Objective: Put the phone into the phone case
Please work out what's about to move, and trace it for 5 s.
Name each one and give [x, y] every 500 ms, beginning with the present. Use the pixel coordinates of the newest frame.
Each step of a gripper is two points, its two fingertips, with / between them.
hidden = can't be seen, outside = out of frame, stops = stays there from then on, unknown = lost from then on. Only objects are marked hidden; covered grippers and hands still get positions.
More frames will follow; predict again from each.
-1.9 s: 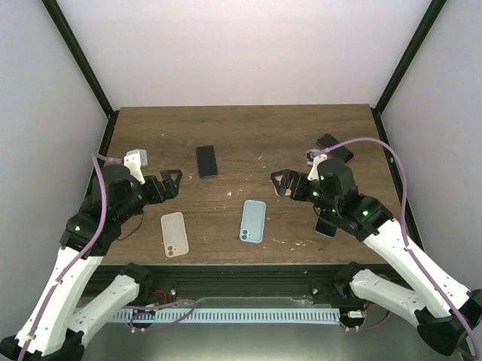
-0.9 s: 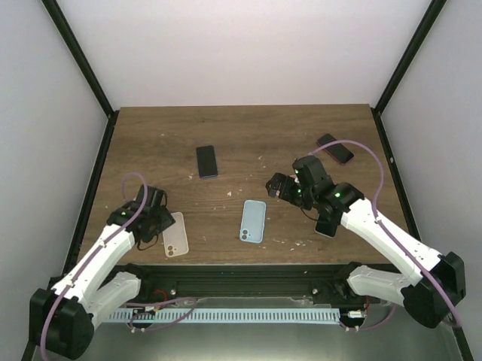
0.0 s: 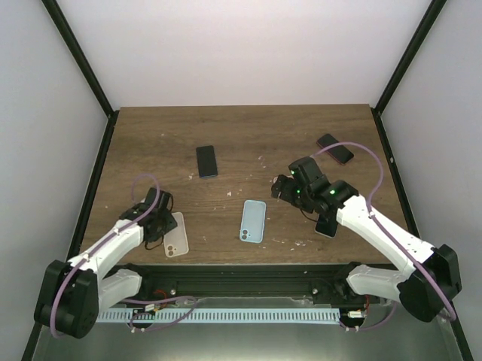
beige phone case: [175, 235] [184, 233] [195, 229] [198, 229] [198, 229] [201, 230] [213, 235] [214, 234] [218, 233] [224, 225] [224, 226]
black phone with silver edge: [328, 220] [328, 220] [328, 220] [327, 219] [327, 219] [326, 218] [320, 217] [307, 221] [285, 219] [256, 215] [227, 216]
robot's left gripper: [161, 229]/[171, 223] [174, 225]/[179, 223] [187, 219]/[190, 217] [192, 215]/[200, 210] [175, 226]/[193, 218] [191, 226]/[206, 219] [201, 234]/[214, 226] [198, 234]/[209, 230] [210, 225]/[213, 224] [208, 222]/[217, 218] [182, 214]/[199, 199]
robot's right gripper: [273, 188]/[296, 199] [311, 196]/[334, 213] [324, 210]/[346, 228] [316, 208]/[337, 222] [315, 207]/[337, 223] [317, 210]/[337, 222] [311, 209]/[330, 219] [297, 215]/[317, 224] [274, 215]/[294, 221] [244, 212]/[264, 216] [215, 215]/[234, 216]

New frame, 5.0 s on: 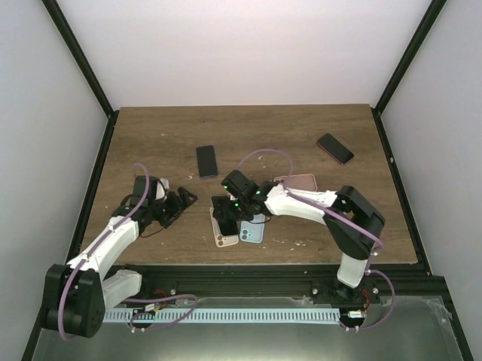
black phone with silver edge: [224, 216] [221, 221] stops
robot's left gripper: [181, 214]/[198, 199] [179, 211]/[194, 199] [183, 216]/[196, 205] [190, 218]/[199, 210] [202, 220]/[209, 215] [206, 215]/[211, 212] [212, 211]/[215, 209] [211, 212]/[217, 208] [208, 215]/[214, 212] [212, 215]/[213, 215] [212, 216]/[215, 214]
robot's right gripper: [214, 216]/[233, 216] [209, 222]/[228, 222] [209, 224]/[229, 225] [209, 222]/[231, 224] [223, 217]/[236, 219] [227, 216]/[238, 216] [227, 214]/[234, 214] [225, 213]/[232, 212] [229, 220]/[235, 220] stops

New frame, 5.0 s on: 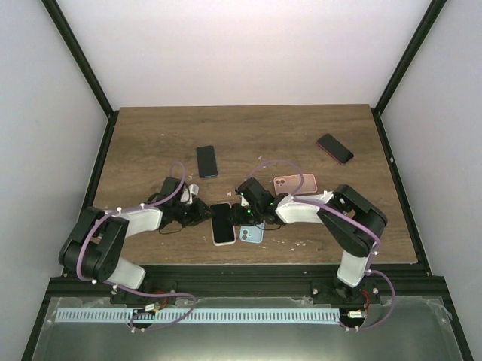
beige phone case: [222, 224] [221, 224] [221, 225] [216, 226] [216, 226] [212, 226] [212, 226] [212, 227] [210, 223] [209, 211] [211, 209]
black phone with silver edge: [222, 223] [221, 224] [221, 224] [216, 226] [216, 226] [212, 226] [212, 226] [212, 226] [210, 222] [209, 210] [211, 209]
robot's left gripper: [211, 217]/[215, 214] [208, 224]/[213, 221] [209, 224]/[212, 222] [206, 227]/[212, 223] [206, 227]/[210, 224] [203, 229]/[209, 224] [204, 229]/[207, 226] [203, 228]/[205, 227] [200, 228]/[207, 222] [195, 194]/[204, 189] [203, 196]/[202, 194]
robot's right gripper: [227, 220]/[232, 220] [224, 222]/[232, 223] [223, 222]/[230, 224] [219, 221]/[225, 225] [220, 222]/[225, 226] [216, 220]/[221, 222] [216, 221]/[221, 224] [214, 222]/[219, 226] [215, 225]/[217, 225] [216, 208]/[217, 208] [221, 209]/[221, 209]

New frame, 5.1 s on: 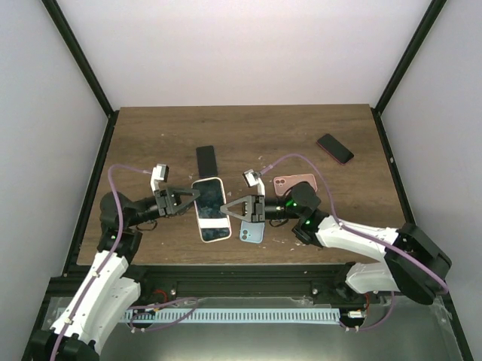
beige phone case: [212, 210] [211, 211] [211, 211] [213, 200] [215, 192] [215, 194] [214, 206] [213, 218] [210, 221] stops
black phone with silver edge: [212, 210] [211, 211] [211, 211] [213, 200] [215, 192] [215, 194] [214, 205] [212, 217] [209, 221] stops
robot's left gripper: [203, 195]/[201, 193] [202, 193]/[201, 192] [203, 194]/[202, 193] [204, 205]/[204, 202] [205, 209]/[206, 209] [205, 210]/[205, 209] [187, 197]/[201, 192] [170, 196]/[191, 194] [167, 198]/[188, 196] [162, 197]/[184, 195] [153, 198]/[176, 196]
robot's right gripper: [221, 209]/[221, 209] [221, 210]/[220, 210] [220, 208]/[220, 208] [223, 192]/[224, 193] [224, 191]/[224, 192] [224, 193]/[224, 194] [223, 204]/[224, 205] [215, 216]/[217, 217] [213, 218]/[216, 221] [206, 202]/[226, 207] [199, 178]/[224, 177]

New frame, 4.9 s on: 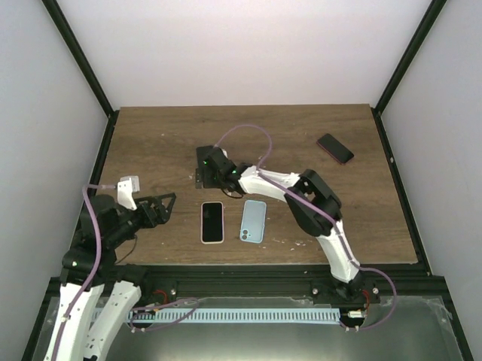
black phone with blue edge: [206, 162] [206, 162] [207, 162] [213, 166] [225, 176] [228, 177] [229, 178] [239, 187] [252, 201] [248, 217] [251, 219]
robot's left gripper: [154, 198]/[176, 196] [152, 198]/[175, 196] [150, 197]/[173, 195] [147, 197]/[171, 194] [148, 197]/[172, 192] [149, 198]/[173, 192] [153, 198]/[175, 192] [166, 201]/[185, 196] [175, 203]/[192, 198] [184, 205]/[200, 202] [184, 207]/[201, 204]
robot's right gripper: [197, 178]/[222, 178] [197, 171]/[221, 167] [196, 168]/[216, 163] [204, 171]/[222, 166] [222, 184]/[240, 179] [218, 179]/[238, 174] [219, 177]/[236, 172] [225, 181]/[244, 177] [241, 198]/[261, 199] [237, 213]/[256, 218] [241, 213]/[260, 221]

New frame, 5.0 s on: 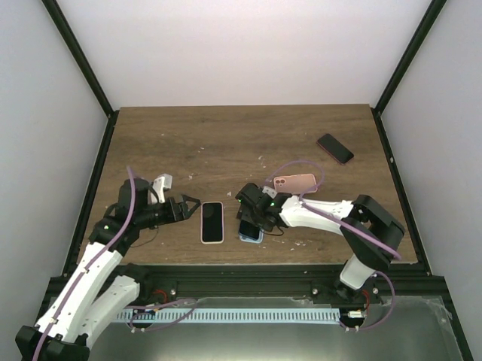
robot's left gripper: [184, 207]/[201, 204] [184, 207]/[201, 204] [185, 209]/[201, 205] [186, 210]/[202, 205] [196, 210]/[209, 206] [220, 224]/[231, 221] [235, 231]/[241, 229] [240, 232]/[244, 231] [244, 231]/[246, 230] [246, 231]/[249, 230] [243, 218]/[249, 216]
robot's right gripper: [241, 213]/[260, 221] [242, 215]/[261, 222] [242, 215]/[262, 221] [242, 215]/[264, 219] [246, 215]/[266, 217] [263, 219]/[272, 221] [263, 224]/[268, 224] [264, 225]/[269, 226] [262, 226]/[266, 227] [263, 226]/[266, 228] [265, 223]/[271, 225]

